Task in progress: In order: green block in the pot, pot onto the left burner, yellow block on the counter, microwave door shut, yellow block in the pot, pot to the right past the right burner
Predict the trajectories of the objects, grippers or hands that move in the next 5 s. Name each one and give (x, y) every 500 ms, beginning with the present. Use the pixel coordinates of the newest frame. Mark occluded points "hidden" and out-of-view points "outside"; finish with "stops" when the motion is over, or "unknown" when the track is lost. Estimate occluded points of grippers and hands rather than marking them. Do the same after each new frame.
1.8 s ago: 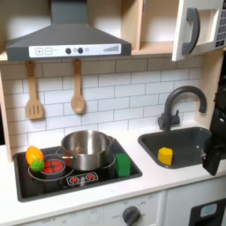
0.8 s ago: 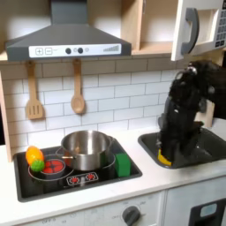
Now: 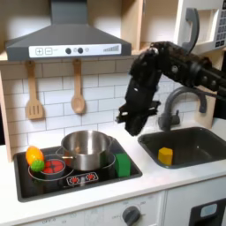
gripper: (131, 128) (107, 102) (94, 81) (90, 67) (84, 61) (81, 58) (87, 55) (85, 47) (84, 49) (83, 48) (90, 59)

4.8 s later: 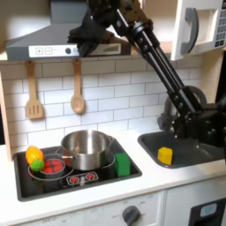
gripper: (84, 50) (100, 59) (115, 64) (132, 80) (140, 101) (135, 120) (128, 132) (122, 138) (122, 144) (127, 148) (127, 147)

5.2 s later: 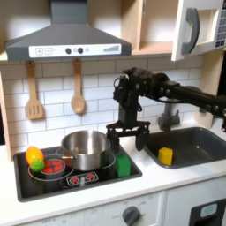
green block: (123, 165) (123, 165) (123, 165) (123, 165) (123, 165) (125, 164) (124, 154) (117, 136) (103, 135) (91, 136) (83, 145)
gripper: (127, 147) (126, 153) (123, 158) (122, 166) (121, 169) (123, 169) (121, 157) (112, 135) (97, 135) (88, 137) (85, 137)

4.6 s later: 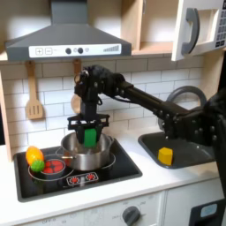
green block: (90, 137) (81, 146) (79, 150) (79, 150) (79, 150) (78, 150) (72, 151) (64, 154) (61, 154) stops
steel pot: (86, 150) (86, 150) (86, 150) (86, 150) (86, 150) (85, 151) (78, 152) (71, 154) (67, 155) stops
gripper: (86, 138) (85, 137) (85, 137) (84, 143) (80, 150) (75, 150) (66, 152) (60, 155) (57, 156) (59, 154) (63, 138)

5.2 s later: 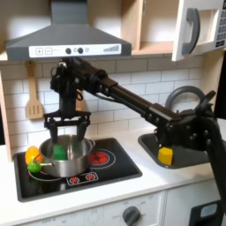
gripper: (67, 136) (87, 133) (114, 136) (139, 138) (159, 137) (177, 136) (190, 136) (190, 137) (190, 137) (186, 138) (175, 142)

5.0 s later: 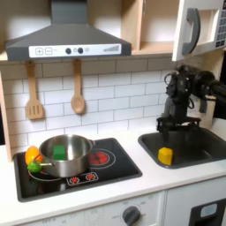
yellow block: (165, 156) (165, 156) (165, 156) (165, 156) (165, 156) (165, 156) (165, 156) (165, 156) (168, 153) (168, 146) (165, 139)
gripper: (175, 142) (168, 149) (170, 149) (171, 149) (169, 151) (166, 153) (164, 155) (164, 157) (166, 154) (170, 140) (169, 134)

